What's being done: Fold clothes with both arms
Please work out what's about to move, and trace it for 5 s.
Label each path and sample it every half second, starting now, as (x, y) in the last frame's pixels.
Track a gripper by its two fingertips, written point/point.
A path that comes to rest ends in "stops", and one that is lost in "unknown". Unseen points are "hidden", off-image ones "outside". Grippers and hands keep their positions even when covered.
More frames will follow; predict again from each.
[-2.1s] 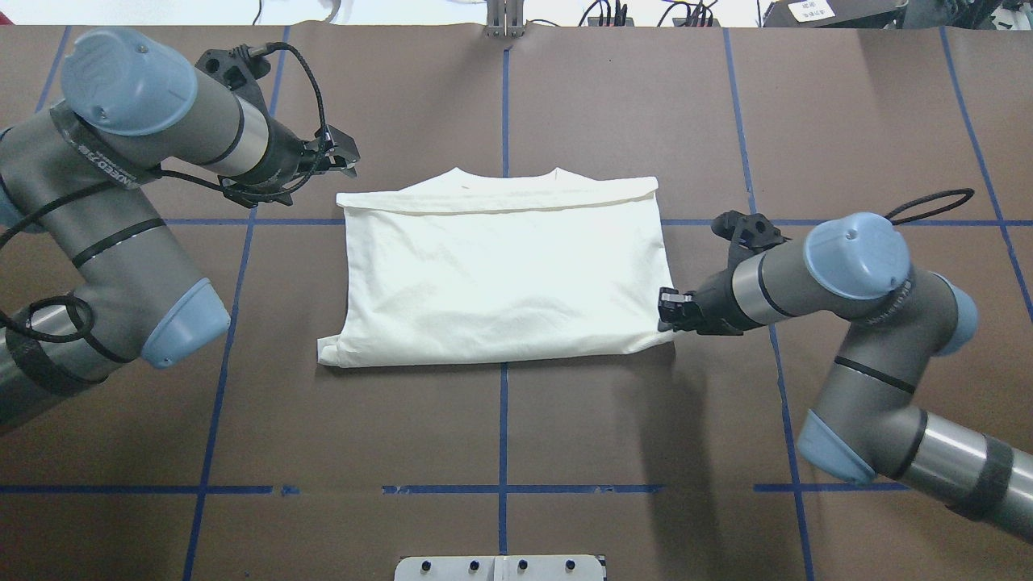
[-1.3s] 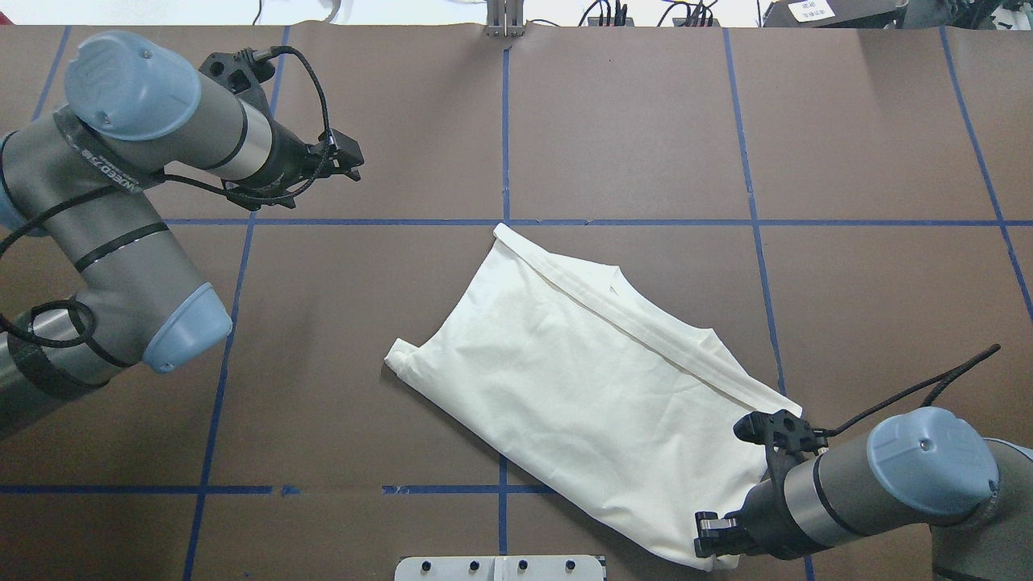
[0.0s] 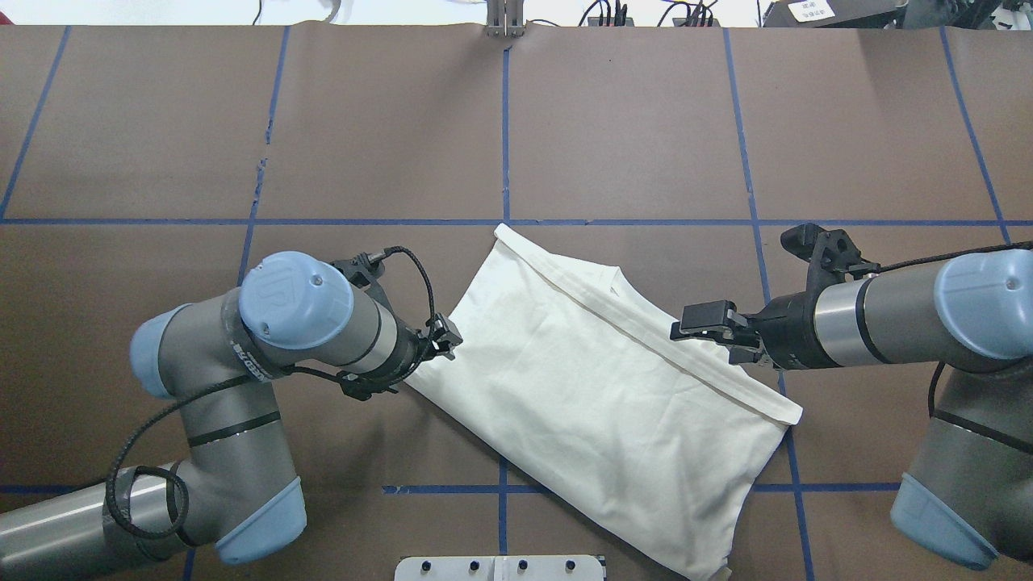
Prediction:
white T-shirt: (599, 394) (599, 394) (599, 394) (580, 374) (541, 333) (501, 291) (496, 286) stops
robot's left gripper: (401, 394)/(450, 366) (403, 393)/(441, 370) (416, 383)/(428, 376) (406, 341)/(406, 340) (394, 228)/(395, 228) (409, 160)/(409, 159) (404, 154)/(406, 154) (380, 153)/(423, 135) (346, 166)/(405, 152) (326, 184)/(390, 170) (323, 191)/(386, 176)
robot's right gripper: (668, 321)/(721, 344) (659, 315)/(712, 338) (652, 313)/(705, 335) (655, 310)/(708, 333) (661, 304)/(714, 327) (667, 295)/(719, 320) (667, 293)/(719, 318) (659, 295)/(714, 317) (594, 323)/(659, 332) (551, 386)/(615, 385) (553, 398)/(614, 393)

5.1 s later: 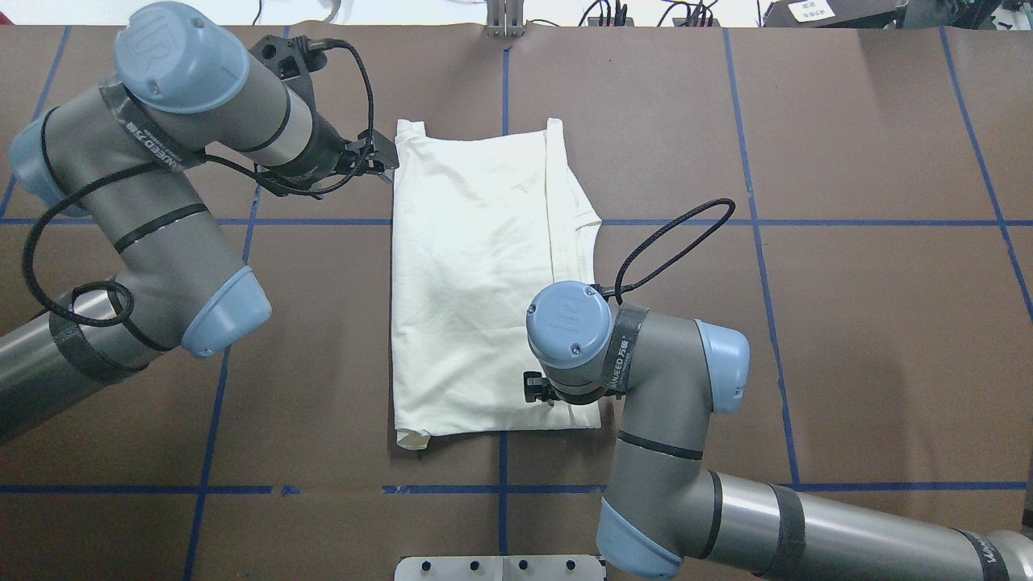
robot's left gripper: (323, 191)/(386, 177) (323, 193)/(386, 179) (327, 194)/(389, 180) (330, 196)/(391, 182) (332, 195)/(394, 181) (334, 195)/(395, 181) (356, 256)/(415, 236) (390, 368)/(444, 341) (390, 439)/(439, 414) (393, 446)/(436, 424) (390, 428)/(427, 408)
robot's right gripper: (555, 399)/(615, 393) (562, 395)/(623, 388) (568, 396)/(628, 388) (575, 388)/(635, 380) (603, 374)/(664, 365) (632, 361)/(693, 350) (598, 345)/(662, 334) (574, 337)/(639, 327) (576, 329)/(641, 321) stops

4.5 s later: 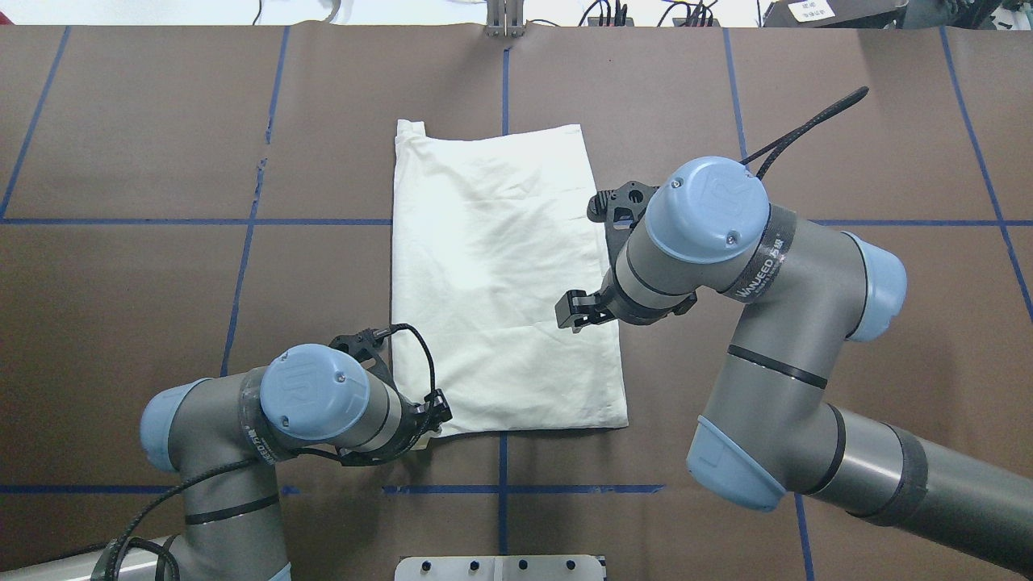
robot's left gripper: (393, 446)/(436, 424) (390, 428)/(427, 408) (402, 430)/(417, 422) (411, 428)/(415, 426) stops
robot's right gripper: (577, 326)/(643, 318) (578, 326)/(643, 318) (579, 326)/(644, 319) (577, 329)/(643, 324) (548, 366)/(612, 383) (535, 381)/(588, 414) (550, 397)/(601, 433) (552, 404)/(602, 438) (555, 412)/(586, 432) (558, 412)/(578, 425) (560, 406)/(563, 409)

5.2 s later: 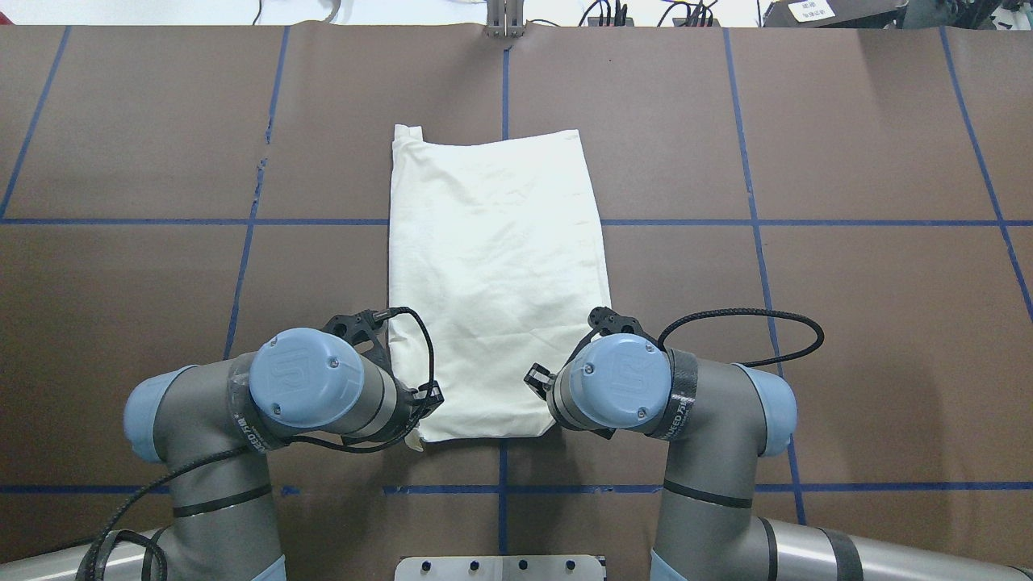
white T-shirt: (499, 294) (498, 304) (497, 316) (501, 335) (499, 285) (498, 270) (496, 257) (496, 247) (497, 238) (499, 229) (499, 229)
robot's left gripper: (409, 420)/(413, 418) (413, 422)/(418, 420) (428, 471)/(432, 469) (425, 462)/(430, 460) (413, 297)/(417, 295) (403, 234)/(407, 232) (404, 211)/(408, 209) (409, 189)/(413, 187) (415, 178)/(420, 175) (373, 145)/(410, 120) (349, 166)/(396, 132)
robot's right gripper: (559, 405)/(562, 407) (559, 410)/(562, 412) (562, 470)/(565, 472) (569, 432)/(572, 434) (565, 303)/(567, 305) (557, 218)/(559, 220) (553, 203)/(556, 205) (554, 184)/(556, 186) (548, 171)/(562, 182) (549, 137)/(591, 173) (558, 132)/(607, 167)

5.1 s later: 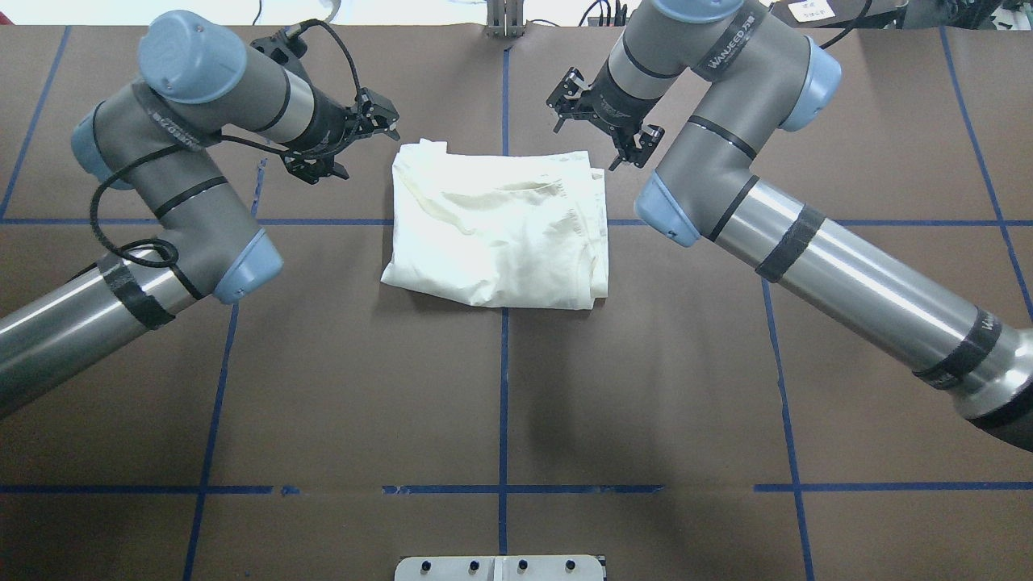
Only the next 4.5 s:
robot's left gripper: (345, 171)/(392, 137) (235, 161)/(286, 133) outside/(14, 82) outside outside outside outside outside stops
robot's right gripper: (565, 131)/(615, 165) (691, 105)/(746, 127) (856, 108)/(912, 113) outside outside outside outside outside stops

